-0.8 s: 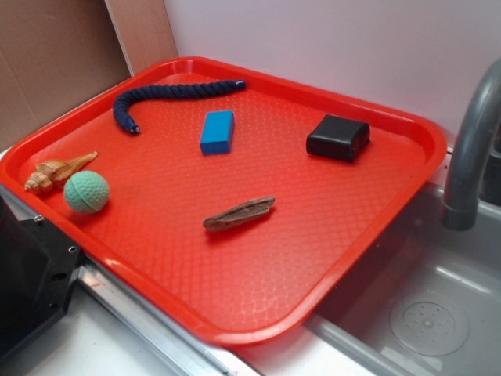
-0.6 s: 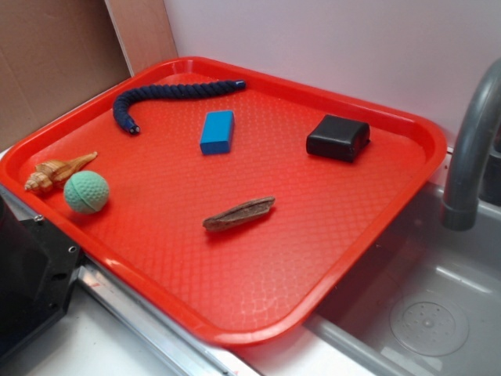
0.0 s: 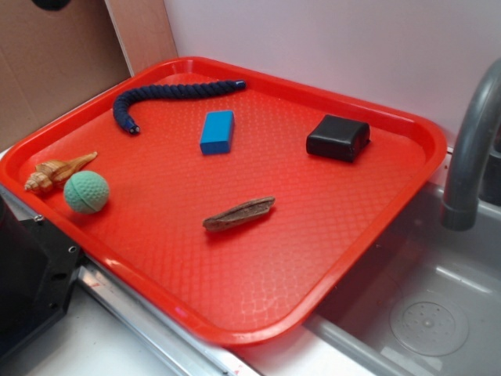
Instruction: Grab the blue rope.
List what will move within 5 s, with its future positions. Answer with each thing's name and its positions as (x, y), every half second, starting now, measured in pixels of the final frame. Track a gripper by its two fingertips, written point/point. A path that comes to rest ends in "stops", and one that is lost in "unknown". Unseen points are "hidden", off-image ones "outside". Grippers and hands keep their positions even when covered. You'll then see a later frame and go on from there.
dark blue rope: (164, 92) (164, 92) (164, 92) (164, 92) (164, 92) (164, 92) (164, 93) (164, 93) (162, 94) (149, 87) (91, 54)
robot gripper: (49, 9)/(63, 0) (44, 14)/(57, 4) (11, 27)/(31, 14) (54, 14)/(69, 2) (88, 37)/(105, 19) (116, 67)/(135, 42) (127, 88)/(143, 63) (138, 109)/(152, 85) (139, 110)/(148, 92) (138, 108)/(146, 93) outside

